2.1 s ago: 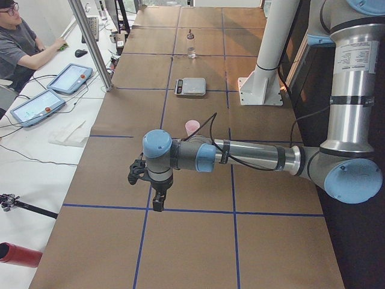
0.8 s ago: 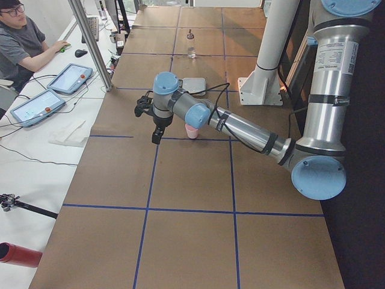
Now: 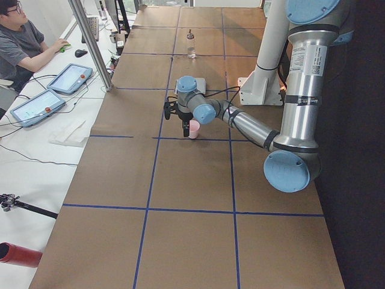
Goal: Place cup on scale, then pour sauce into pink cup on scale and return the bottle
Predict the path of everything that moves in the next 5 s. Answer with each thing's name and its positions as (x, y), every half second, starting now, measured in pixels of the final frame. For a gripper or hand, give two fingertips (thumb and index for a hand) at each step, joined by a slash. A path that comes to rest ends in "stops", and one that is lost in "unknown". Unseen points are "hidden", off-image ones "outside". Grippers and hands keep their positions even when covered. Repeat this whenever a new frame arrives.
pink cup: (192, 129) (192, 129) (192, 129) (192, 129) (190, 115) (187, 94) (189, 82) (191, 80) stops
human hand (person's right) on the left: (65, 40)/(70, 43) (66, 38)/(71, 41) (71, 42)/(78, 45) (78, 47)/(85, 50) stops
robot's left gripper: (186, 136)/(186, 122) (193, 137)/(192, 124) (193, 138)/(192, 126) (193, 135)/(193, 131) (191, 126)/(191, 126) (186, 98)/(186, 98) (194, 80)/(194, 80) (196, 79)/(196, 78) (196, 81)/(196, 80) (198, 79)/(195, 72) (192, 73)/(187, 62)

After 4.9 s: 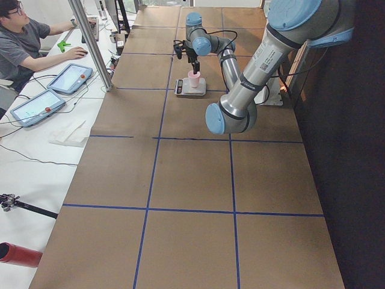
robot's left gripper: (195, 74)/(191, 64) (181, 75)/(178, 63) (170, 85)/(170, 72) (160, 100)/(164, 88) (155, 117)/(162, 106) (154, 120)/(162, 109) (154, 120)/(162, 109) (153, 120)/(161, 109) (152, 121)/(159, 110) (152, 121)/(159, 110) (152, 126)/(161, 114)
robot's right gripper: (185, 3)/outside (194, 8)/(195, 5) (201, 20)/(203, 16) (202, 35)/(205, 29) (197, 45)/(200, 38) (194, 51)/(196, 44) (192, 54)/(195, 46) (190, 52)/(193, 44) (187, 51)/(189, 45) (185, 48)/(186, 41) (185, 48)/(185, 41)

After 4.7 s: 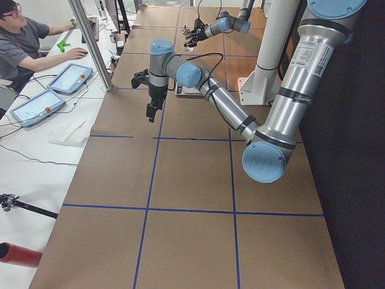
clear glass sauce bottle: (188, 40) (189, 42) (190, 44) (190, 44) (189, 45) (187, 45) (187, 43) (187, 44) (187, 46) (188, 47) (189, 49)
robot's left gripper: (152, 122)/(160, 111) (152, 132)/(161, 120) (141, 152)/(155, 141) (136, 165)/(151, 154) (135, 170)/(150, 158) (134, 175)/(148, 163) (132, 176)/(147, 164) (132, 175)/(147, 163) stops
robot's right gripper: (185, 47)/(186, 41) (186, 49)/(185, 41) (188, 51)/(186, 42) (187, 52)/(185, 43) (185, 50)/(183, 42) (183, 46)/(181, 40) (182, 43)/(181, 39) (182, 43)/(181, 39) (183, 49)/(181, 42) (184, 54)/(183, 45) (186, 56)/(184, 47)

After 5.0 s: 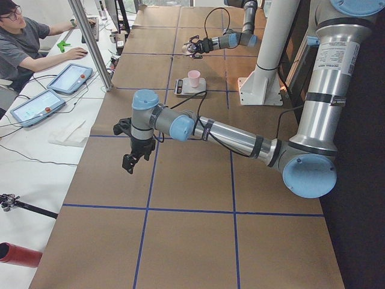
human hand (person's right) on the left: (80, 49)/(87, 52) (80, 49)/(87, 52) (80, 49)/(87, 52) (80, 49)/(87, 52) (80, 49)/(87, 52) (80, 49)/(87, 52) (80, 49)/(87, 52) (80, 49)/(87, 52) (69, 39)/(76, 42) (56, 28)/(62, 29) (41, 19)/(46, 20)
human hand (person's left) on the right: (90, 23)/(95, 22) (90, 23)/(95, 22) (90, 23)/(95, 22) (89, 23)/(94, 21) (88, 23)/(93, 20) (88, 22)/(92, 19) (88, 22)/(92, 19) (88, 22)/(92, 19) (86, 22)/(90, 19) (83, 21)/(87, 18) (81, 20)/(85, 18)
robot's left gripper: (131, 172)/(146, 160) (130, 171)/(145, 159) (129, 167)/(144, 155) (128, 165)/(143, 154) (128, 165)/(143, 154) (127, 165)/(143, 154) (127, 165)/(143, 154) stops
robot's right gripper: (186, 56)/(184, 47) (186, 55)/(184, 47) (187, 50)/(186, 44) (187, 50)/(188, 45) (187, 50)/(188, 45) (187, 50)/(188, 45) (187, 51)/(188, 46) (189, 52)/(190, 44) (195, 48)/(196, 41) (201, 39)/(200, 31) (196, 15)/(193, 9)

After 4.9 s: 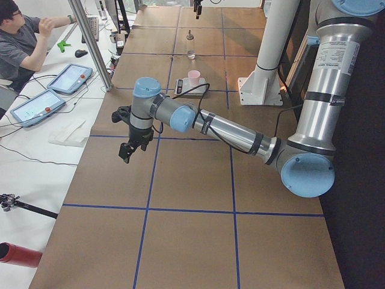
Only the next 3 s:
human hand (person's right) on the left: (46, 19)/(52, 20) (28, 20)/(33, 19) (11, 20)/(15, 17) (2, 21)/(5, 17) stops
robot's left gripper: (127, 162)/(143, 151) (128, 165)/(144, 153) (131, 195)/(146, 179) (145, 220)/(159, 200) (150, 219)/(161, 199) stops
robot's right gripper: (198, 22)/(196, 16) (194, 6)/(190, 1) stops

